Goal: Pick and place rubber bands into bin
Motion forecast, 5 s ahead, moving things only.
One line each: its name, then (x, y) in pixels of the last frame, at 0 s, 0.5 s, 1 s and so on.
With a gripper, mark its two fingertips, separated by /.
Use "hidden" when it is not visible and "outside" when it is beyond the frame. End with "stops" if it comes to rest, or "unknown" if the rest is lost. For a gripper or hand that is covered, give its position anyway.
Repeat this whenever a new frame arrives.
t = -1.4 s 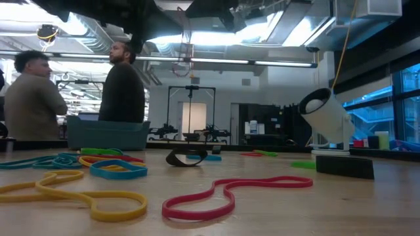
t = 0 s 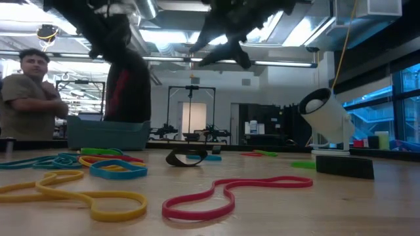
teal rubber band: (35, 161) (35, 161) (35, 161) (35, 161) (35, 161) (35, 161) (35, 161) (36, 157) (49, 129) (80, 76) (113, 105)
teal rubber band: (58, 163) (58, 163) (58, 163) (58, 163) (58, 163) (58, 163) (58, 163) (58, 163) (54, 162) (43, 161) (43, 161)
robot's left gripper: (133, 72)/(134, 72) (115, 115)/(115, 115) (108, 137)/(109, 137) (107, 120)/(113, 119) (100, 102)/(106, 100) (91, 93)/(101, 90) (25, 131)/(43, 130) (20, 171)/(31, 173) (36, 86)/(36, 86) (80, 56)/(80, 56) (114, 89)/(114, 89)
robot's right gripper: (191, 52)/(198, 64) (186, 57)/(195, 71) (187, 58)/(195, 71) (207, 61)/(215, 71) (276, 92)/(276, 93) (314, 99)/(314, 100) (319, 99)/(319, 100) (321, 99)/(320, 100) (323, 100)/(323, 101) (315, 94)/(314, 96) (302, 93)/(302, 95)

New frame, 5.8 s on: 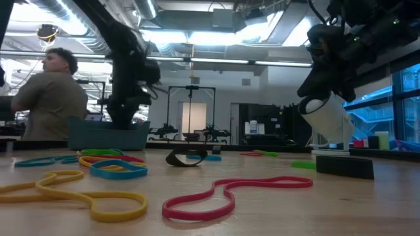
green rubber band: (308, 165) (308, 165) (308, 165) (308, 165) (308, 165) (308, 165) (308, 165) (310, 165) (248, 119) (194, 55) (181, 38)
robot's left gripper: (120, 132)/(125, 133) (115, 98)/(123, 97) (118, 68)/(120, 67) (114, 97)/(114, 97) (103, 101)/(103, 101) (105, 81)/(105, 81) (107, 82)/(106, 81) (114, 81)/(113, 77) (136, 57)/(133, 47) (164, 29)/(159, 12) (180, 43)/(179, 30)
robot's right gripper: (297, 95)/(298, 96) (297, 95)/(298, 96) (297, 94)/(297, 95) (293, 89)/(293, 90) (284, 82)/(284, 82) (304, 136)/(309, 137) (301, 160)/(308, 161) (315, 171)/(317, 170) (252, 115)/(252, 115) (186, 30)/(186, 30) (179, 21)/(179, 21)

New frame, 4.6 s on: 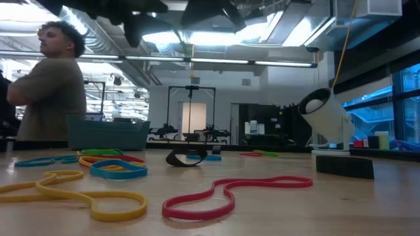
green rubber band: (184, 41) (181, 37) (178, 32) (181, 43) (161, 75) hidden hidden hidden hidden hidden hidden
robot's left gripper: (172, 28)/(168, 11) (180, 44)/(180, 33) (182, 38)/(182, 37) (182, 39)/(182, 39) (168, 66)/(168, 66) (125, 105)/(125, 105) (112, 139)/(113, 139) (109, 130)/(113, 129) (117, 102)/(122, 100) (115, 94)/(116, 88) (51, 133)/(60, 134)
robot's right gripper: (182, 26)/(182, 26) (179, 21)/(179, 21) (179, 21)/(179, 21) (178, 21)/(179, 21) (179, 23)/(187, 31) (182, 69)/(193, 77) (183, 76)/(194, 84) (215, 84)/(218, 87) (251, 93)/(251, 93) (307, 97)/(307, 97) (310, 100)/(310, 100)

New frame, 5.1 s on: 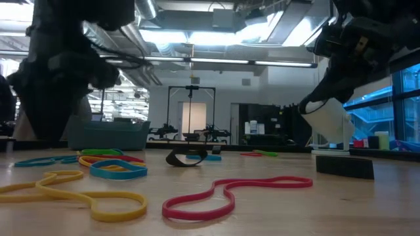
teal rubber band: (43, 161) (43, 161) (60, 137) (89, 110) (117, 84) (128, 100) (125, 127) hidden hidden hidden hidden
robot's left gripper: (42, 140)/(52, 141) (30, 166)/(36, 167) (72, 114)/(72, 114) (116, 46)/(116, 46) (123, 50)/(123, 50) (129, 77)/(129, 77) (118, 120)/(118, 120) (119, 139)/(121, 139) (126, 125)/(131, 125) (162, 86)/(168, 83) (205, 78)/(212, 71)
robot's right gripper: (310, 100)/(310, 100) (311, 99)/(311, 100) (311, 99)/(311, 100) (310, 99)/(310, 100) (306, 100)/(306, 101) (300, 103)/(300, 103) (300, 103)/(300, 104) (297, 104)/(298, 105) (308, 116)/(308, 116) (324, 118)/(324, 118) (332, 114)/(332, 114)

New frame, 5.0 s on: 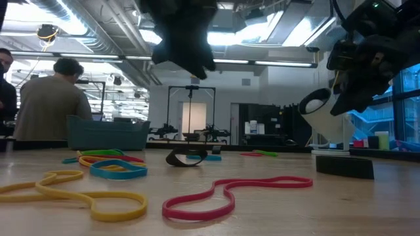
red rubber band: (230, 195) (230, 195) (230, 195) (230, 195) (230, 195) (227, 195) (210, 176) (183, 89) (143, 93) (101, 119) (95, 123)
robot's left gripper: (205, 78)/(212, 71) (235, 96)/(240, 91) (232, 91)/(236, 85) (224, 79)/(232, 67) (219, 154)/(231, 156) (209, 195)/(217, 201) (210, 121)/(210, 121) (187, 54)/(187, 54) (133, 85)/(133, 85) (108, 104)/(108, 104) (96, 106)/(96, 106)
robot's right gripper: (332, 114)/(332, 114) (344, 121)/(344, 121) (345, 121)/(345, 122) (346, 121)/(346, 121) (354, 122)/(354, 122) (357, 124)/(357, 124) (356, 124)/(356, 124) (351, 119)/(351, 120) (329, 99)/(329, 99) (313, 96)/(313, 96) (304, 102)/(304, 102)

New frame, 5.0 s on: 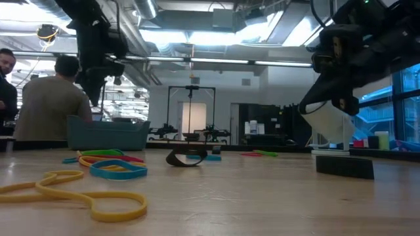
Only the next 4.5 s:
green rubber band: (266, 153) (266, 153) (266, 153) (266, 153) (266, 153) (266, 153) (266, 153) (266, 153) (261, 133) (253, 99)
robot's left gripper: (96, 106)/(96, 106) (87, 128)/(87, 128) (88, 134)/(91, 135) (91, 125)/(96, 126) (121, 92)/(123, 91) (145, 96)/(145, 96) (144, 97)/(144, 97) (146, 96)/(146, 96) (146, 96)/(146, 96) (159, 86)/(159, 86)
robot's right gripper: (304, 102)/(304, 102) (298, 109)/(298, 109) (297, 109)/(297, 110) (297, 109)/(297, 110) (290, 108)/(291, 108) (257, 97)/(261, 101) (255, 142)/(263, 142) (257, 151)/(265, 151) (261, 153)/(261, 153) (257, 102)/(257, 102)

